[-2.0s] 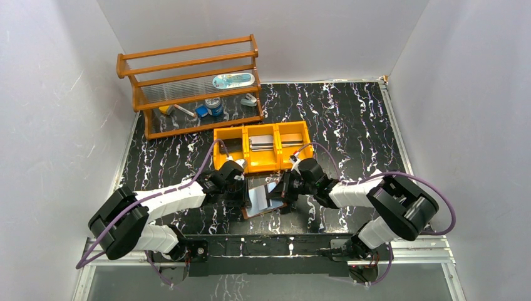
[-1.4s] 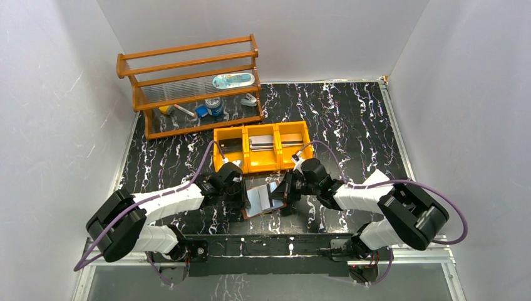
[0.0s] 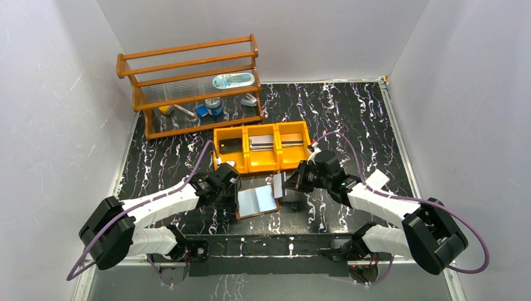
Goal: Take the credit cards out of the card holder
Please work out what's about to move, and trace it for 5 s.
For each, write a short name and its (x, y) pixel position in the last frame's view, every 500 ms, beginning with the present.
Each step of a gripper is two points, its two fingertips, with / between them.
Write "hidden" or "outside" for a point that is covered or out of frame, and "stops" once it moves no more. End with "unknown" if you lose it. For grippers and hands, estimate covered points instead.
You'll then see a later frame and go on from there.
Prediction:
grey credit card with black stripe: (279, 185) (275, 185) (273, 184) (271, 182) (268, 181) (267, 181) (266, 182) (267, 181) (268, 180) (267, 175) (264, 163)
robot's left gripper: (235, 206)/(238, 206) (236, 194)/(250, 194) (247, 187)/(261, 185) (251, 186)/(262, 182) (254, 181)/(262, 178) (266, 181)/(267, 180) (267, 181)/(267, 181) (268, 183)/(268, 183) (254, 181)/(264, 181) (221, 170)/(241, 167) (198, 173)/(221, 171)
robot's right gripper: (283, 185)/(283, 185) (279, 185)/(279, 185) (278, 184)/(278, 184) (275, 182)/(276, 182) (273, 181)/(273, 181) (271, 181)/(271, 181) (270, 181)/(271, 182) (270, 184)/(270, 184) (271, 184)/(271, 184) (274, 171)/(274, 171) (274, 151)/(274, 151)

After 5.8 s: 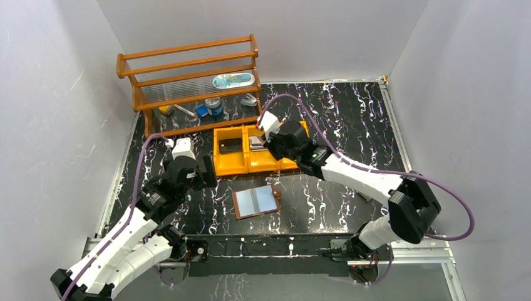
robot's left gripper: (189, 175)/(214, 172) (183, 176)/(208, 171) (182, 176)/(207, 171) (179, 177)/(204, 171) (175, 176)/(200, 170) (175, 176)/(201, 170) (176, 177)/(201, 170) (175, 177)/(200, 171) (181, 180)/(206, 175) (170, 179)/(193, 168) (169, 178)/(192, 167)
robot's right gripper: (267, 143)/(267, 143) (261, 138)/(261, 138) (262, 138)/(262, 138) (263, 136)/(263, 136) (262, 141)/(263, 136) (262, 147)/(264, 138) (253, 140)/(262, 128) (256, 172)/(268, 168) (255, 181)/(269, 178) (245, 192)/(259, 189) (236, 201)/(252, 195)

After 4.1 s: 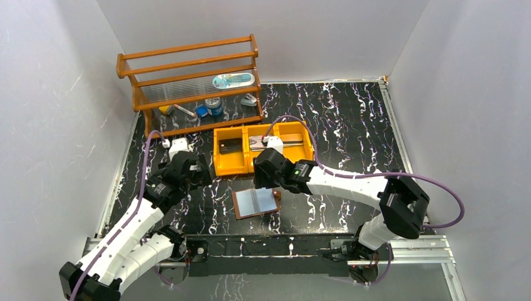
robot's left gripper: (181, 180)/(206, 175) (170, 179)/(193, 168) (169, 178)/(192, 167) (169, 178)/(192, 167) (170, 178)/(193, 167) (188, 175)/(210, 168) (227, 194)/(240, 187) (243, 203)/(254, 199) (249, 205)/(254, 204) (252, 206)/(254, 205) (260, 202)/(263, 202)
robot's right gripper: (255, 181)/(269, 178) (244, 193)/(258, 189) (236, 201)/(252, 196) (240, 200)/(251, 197) (245, 198)/(249, 197) (249, 198)/(252, 199) (249, 198)/(252, 199) (250, 198)/(252, 200) (250, 198)/(253, 199) (247, 197)/(253, 200) (254, 188)/(265, 192)

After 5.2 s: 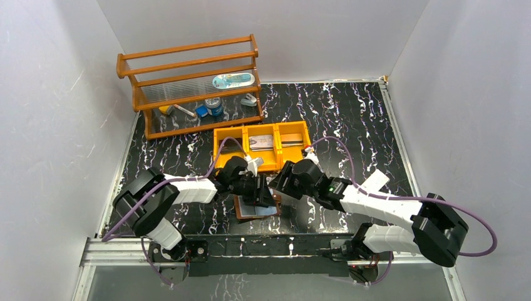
robot's left gripper: (270, 205)/(277, 204) (250, 191)/(262, 191) (208, 187)/(222, 180) (200, 190)/(217, 179) (198, 191)/(217, 179) (202, 192)/(220, 180) (203, 194)/(221, 181) (192, 197)/(209, 182) (197, 196)/(214, 181) (206, 193)/(223, 181) (212, 193)/(227, 182)
robot's right gripper: (269, 184)/(281, 189) (270, 185)/(282, 190) (245, 192)/(261, 192) (239, 201)/(255, 197) (237, 205)/(253, 200) (240, 205)/(252, 201) (236, 205)/(253, 200) (237, 205)/(253, 200) (237, 202)/(252, 200) (233, 199)/(247, 200) (234, 198)/(247, 200)

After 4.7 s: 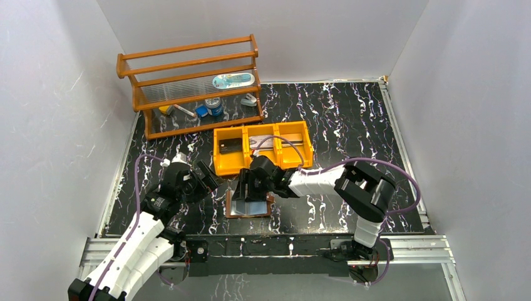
robot's left gripper: (207, 194)/(224, 181) (216, 195)/(230, 185) (224, 202)/(233, 196) (236, 210)/(243, 207) (243, 208)/(247, 207) (242, 207)/(246, 206) (239, 207)/(242, 206) (242, 205)/(246, 204) (253, 202)/(261, 202) (239, 196)/(249, 196) (229, 195)/(243, 193)
robot's right gripper: (233, 199)/(247, 200) (234, 198)/(247, 200) (235, 197)/(247, 200) (234, 197)/(246, 200) (234, 197)/(246, 200) (234, 197)/(246, 200) (233, 197)/(246, 200) (238, 194)/(252, 197) (261, 189)/(276, 194) (266, 191)/(276, 194) (255, 197)/(264, 198)

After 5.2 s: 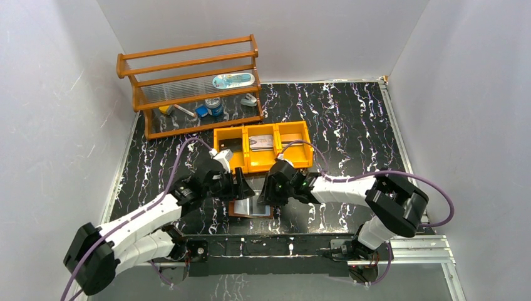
robot's left gripper: (243, 193)/(254, 193) (245, 201)/(253, 200) (247, 203)/(253, 202) (249, 203)/(253, 202) stops

